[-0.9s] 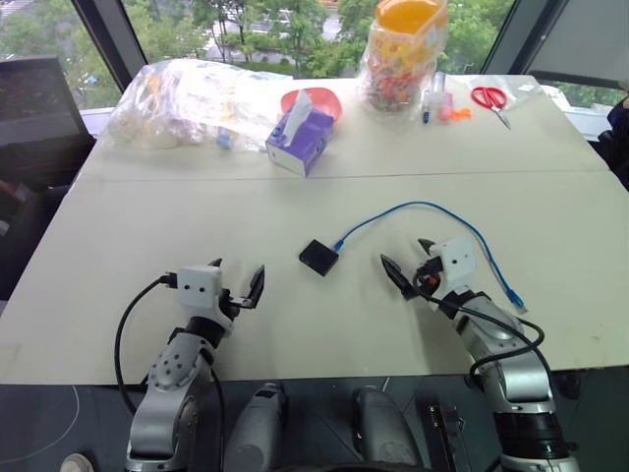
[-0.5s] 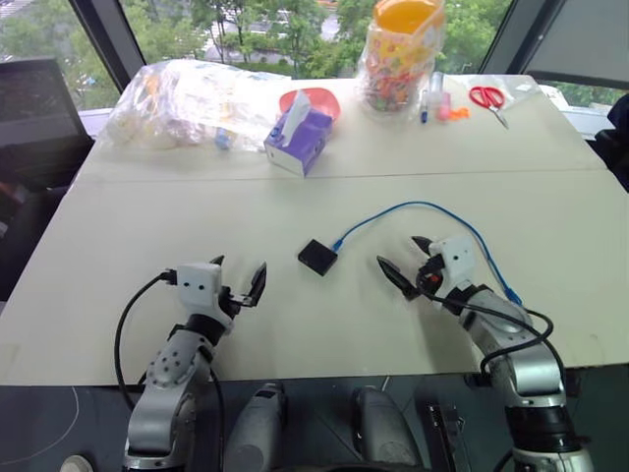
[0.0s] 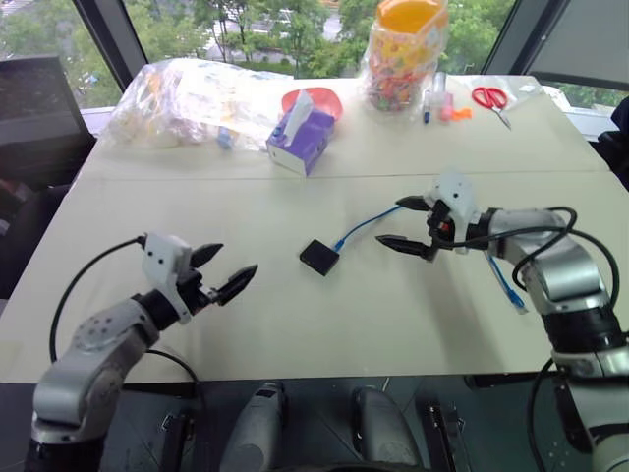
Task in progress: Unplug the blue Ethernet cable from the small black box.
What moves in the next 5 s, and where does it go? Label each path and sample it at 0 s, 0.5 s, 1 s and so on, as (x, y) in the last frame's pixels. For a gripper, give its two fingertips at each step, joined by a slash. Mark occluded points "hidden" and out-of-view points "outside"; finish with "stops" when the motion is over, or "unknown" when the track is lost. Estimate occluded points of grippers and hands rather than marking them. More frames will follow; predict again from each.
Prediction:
small black box: (318, 258) (311, 257) (311, 257) (308, 250) (295, 216) (282, 183) (275, 192) (269, 205) (259, 208) stops
blue Ethernet cable: (442, 210) (435, 208) (435, 208) (433, 209) (420, 212) (407, 214) (402, 215) (398, 216) (390, 220) (390, 222) (390, 225)
left gripper: (223, 244)/(258, 265) (228, 231)/(258, 257) (224, 236)/(258, 259) (221, 230)/(258, 252) (242, 208)/(276, 226) (263, 187)/(294, 201) (266, 195)/(289, 209) (267, 202)/(281, 217) (263, 202)/(269, 214) stops
right gripper: (374, 237)/(395, 203) (354, 254)/(337, 214) (335, 258)/(317, 228) (325, 247)/(318, 236) (315, 216)/(311, 206) (305, 186)/(304, 177) (300, 200)/(299, 177) (296, 221)/(297, 181) (299, 223)/(300, 179) (293, 223)/(295, 191) (287, 222)/(290, 204)

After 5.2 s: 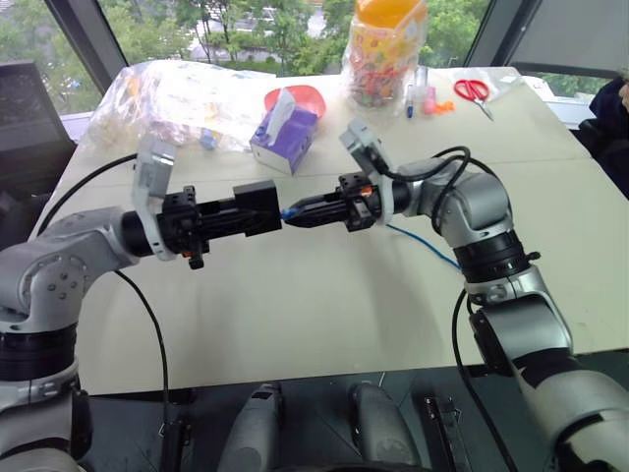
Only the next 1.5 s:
small black box: (258, 208) (258, 213) (258, 217) (258, 221)
left gripper: (263, 202)/(271, 214) (263, 206)/(271, 220) (263, 211)/(270, 225) (262, 215)/(269, 229)
right gripper: (284, 222)/(288, 209) (289, 226)/(290, 206) (295, 227)/(292, 202) (301, 229)/(295, 197)

